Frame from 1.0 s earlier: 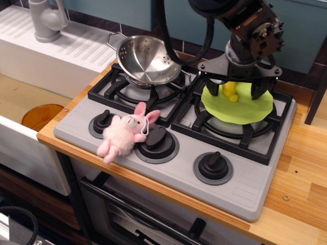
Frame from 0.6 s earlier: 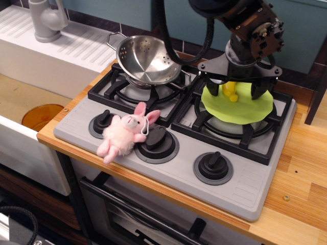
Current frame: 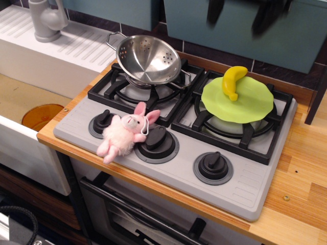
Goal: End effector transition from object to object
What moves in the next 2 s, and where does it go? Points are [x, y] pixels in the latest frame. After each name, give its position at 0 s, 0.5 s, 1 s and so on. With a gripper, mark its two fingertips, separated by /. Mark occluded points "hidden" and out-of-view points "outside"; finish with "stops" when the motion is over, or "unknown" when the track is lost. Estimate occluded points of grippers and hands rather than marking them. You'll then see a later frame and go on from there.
black robot gripper: [211, 27]/[255, 37] [182, 29]/[228, 43] [129, 71]/[177, 81] [117, 100]/[161, 108] [105, 124]/[148, 131]

